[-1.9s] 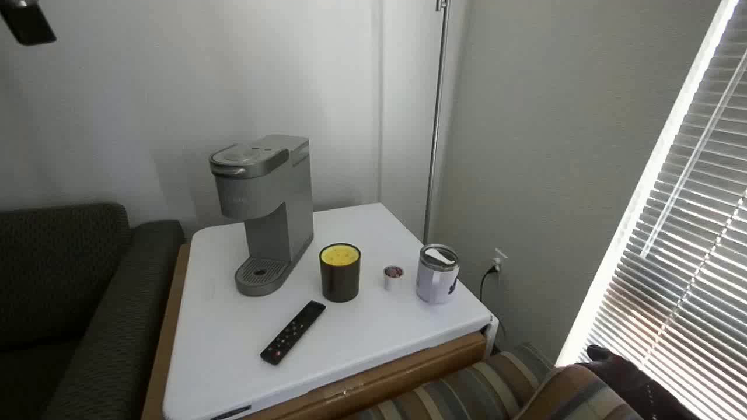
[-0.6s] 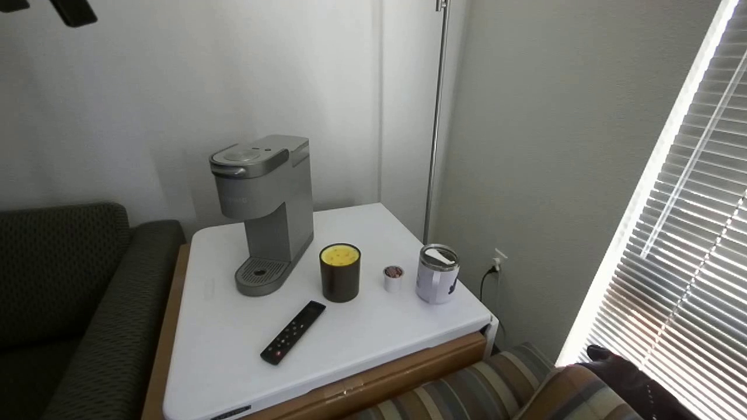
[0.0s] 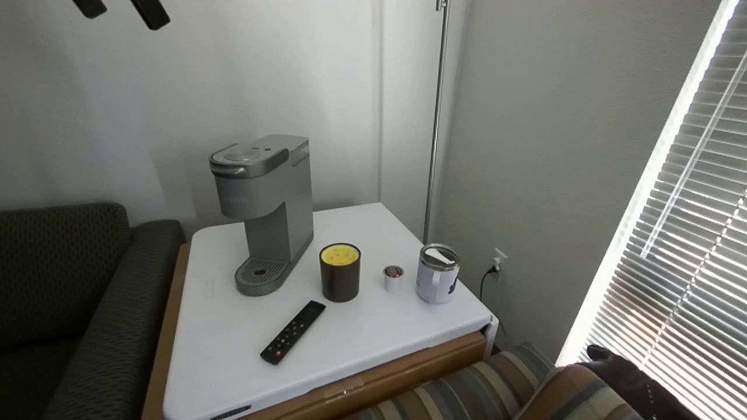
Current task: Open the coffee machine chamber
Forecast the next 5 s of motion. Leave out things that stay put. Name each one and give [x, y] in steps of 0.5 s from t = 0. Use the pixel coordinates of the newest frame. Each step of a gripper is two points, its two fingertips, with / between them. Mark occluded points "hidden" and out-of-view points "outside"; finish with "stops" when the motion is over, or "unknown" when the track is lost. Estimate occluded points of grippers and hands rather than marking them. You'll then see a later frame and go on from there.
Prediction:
gripper: [162, 21]/[102, 13] [164, 21]/[104, 13] [162, 19]/[101, 11] [161, 20]/[101, 13] [177, 39]/[119, 31] [195, 95]/[141, 81] [221, 137]/[172, 121] [227, 163]/[181, 142] [225, 161]/[179, 140] [221, 169]/[176, 147] [210, 189]/[188, 176]

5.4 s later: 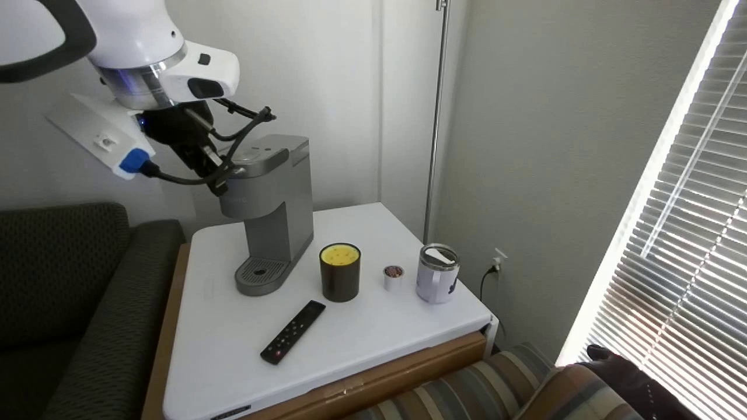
gray coffee machine lid: [249, 160] [249, 160] [250, 160] [251, 158] [250, 152] [249, 145] stops
gripper: [224, 192]/[221, 190] [236, 203]/[236, 203] [234, 189]/[234, 189] [242, 182]/[242, 181] [239, 156]/[239, 156] [238, 140]/[238, 140] [233, 114]/[233, 114] [230, 92]/[230, 92] [263, 118]/[263, 118] [259, 139]/[259, 139] [195, 108]/[195, 107]

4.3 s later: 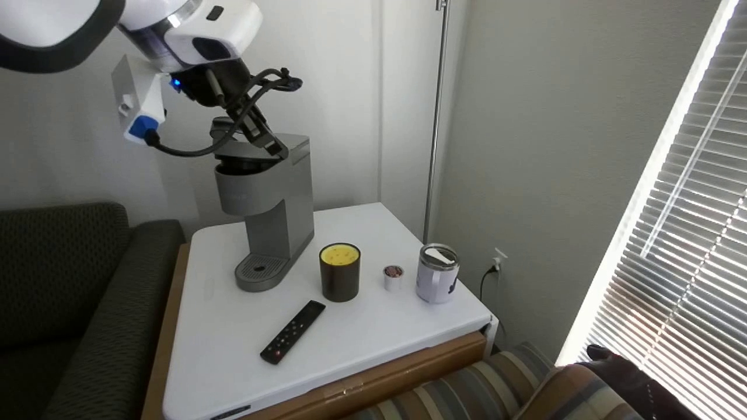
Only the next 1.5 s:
gripper: [278, 150]/[278, 149] [203, 109]/[203, 109] [184, 100]/[181, 96] [175, 56]/[144, 42]

